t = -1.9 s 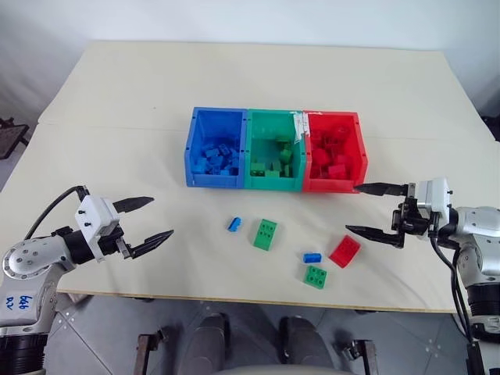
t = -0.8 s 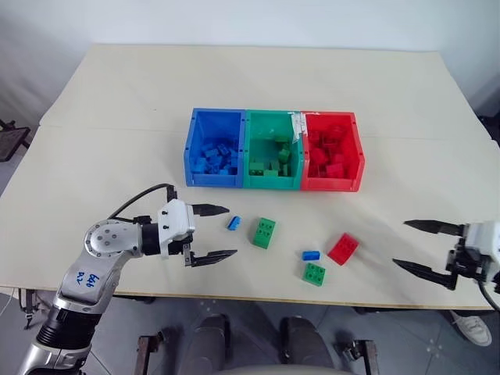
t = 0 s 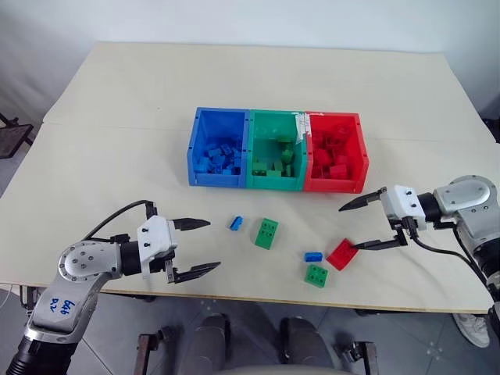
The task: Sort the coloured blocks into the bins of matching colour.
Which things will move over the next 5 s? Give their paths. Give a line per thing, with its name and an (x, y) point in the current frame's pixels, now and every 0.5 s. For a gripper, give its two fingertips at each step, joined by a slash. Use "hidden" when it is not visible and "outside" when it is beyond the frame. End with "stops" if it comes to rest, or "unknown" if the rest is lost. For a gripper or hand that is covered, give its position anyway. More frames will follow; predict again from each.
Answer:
red block: (341, 254) (341, 254) (340, 252) (344, 249) (345, 166) (349, 146) (345, 155) stops
small blue block: (312, 257) (312, 257) (312, 257) (312, 257) (312, 257) (312, 257) (312, 257) (312, 257) (312, 257) (309, 251) (301, 226)
left gripper: (211, 223)/(221, 262) (209, 226)/(220, 265) (202, 227)/(212, 266) (209, 220)/(219, 257) (208, 210)/(220, 246) (214, 203)/(227, 239) (223, 203)/(234, 239) (206, 216)/(216, 252) (195, 224)/(209, 261) (195, 222)/(209, 259) (193, 214)/(208, 251)
right gripper: (338, 210)/(352, 247) (350, 226)/(368, 264) (327, 237)/(343, 268) (342, 240)/(348, 258) (353, 159)/(345, 178) (369, 150)/(356, 179) (393, 197)/(382, 233) (355, 217)/(353, 255) (316, 225)/(318, 260) (305, 230)/(307, 255) (300, 216)/(302, 231)

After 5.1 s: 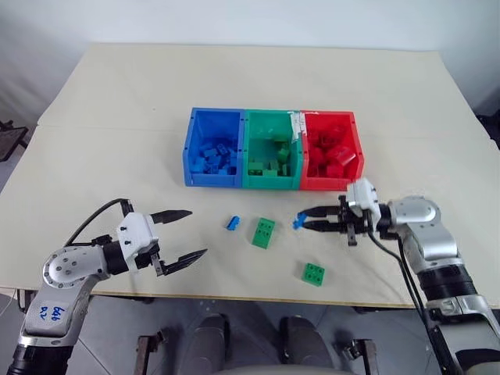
small blue block: (299, 220) (218, 130) (200, 152) (207, 152) (209, 152) (212, 152) (215, 152) (206, 152) stops
square green block: (315, 275) (312, 273) (308, 273) (312, 274) (313, 273) (315, 276) (317, 268) (305, 198) (273, 148) stops
left gripper: (193, 213)/(208, 249) (173, 208)/(195, 240) (176, 203)/(198, 235) (196, 202)/(214, 237) (216, 211)/(228, 248) (220, 234)/(223, 277) (224, 240)/(225, 286) (202, 205)/(219, 242) (184, 201)/(207, 231) (191, 198)/(210, 232) (200, 198)/(215, 234)
right gripper: (299, 213)/(301, 225) (223, 122)/(216, 135) (217, 116)/(201, 145) (305, 159)/(294, 195) (394, 223)/(384, 259) (323, 251)/(327, 292) (309, 249)/(305, 276) (306, 190)/(295, 205) (276, 125)/(262, 148) (293, 152)/(280, 184) (311, 187)/(305, 224)

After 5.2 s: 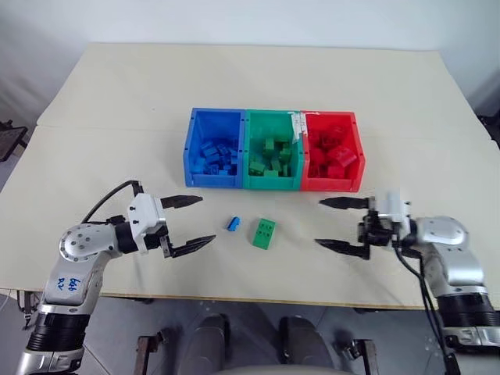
square green block: (268, 146) (268, 146) (268, 146) (266, 145) (264, 141) (265, 141) (270, 141) stops
long green block: (264, 234) (266, 220) (269, 203) (267, 180) (264, 155) (264, 155) (269, 155) stops
small blue sloped block: (234, 224) (234, 224) (234, 224) (232, 224) (230, 225) (231, 224) (234, 224) (236, 224) (234, 205) (228, 171) (222, 145)
left gripper: (203, 198)/(216, 235) (193, 202)/(209, 237) (190, 201)/(207, 236) (189, 199)/(207, 234) (188, 200)/(207, 234) (134, 225)/(160, 252) (173, 211)/(198, 237) (213, 208)/(236, 231) (224, 198)/(238, 211) (224, 165)/(233, 173) (206, 146)/(221, 164)
right gripper: (319, 202)/(315, 240) (286, 196)/(281, 231) (275, 183)/(267, 215) (273, 156)/(260, 186) (290, 132)/(275, 165) (331, 189)/(325, 225) (328, 197)/(326, 240) (323, 199)/(322, 245) (326, 200)/(322, 243) (331, 200)/(324, 239) (338, 198)/(328, 235)

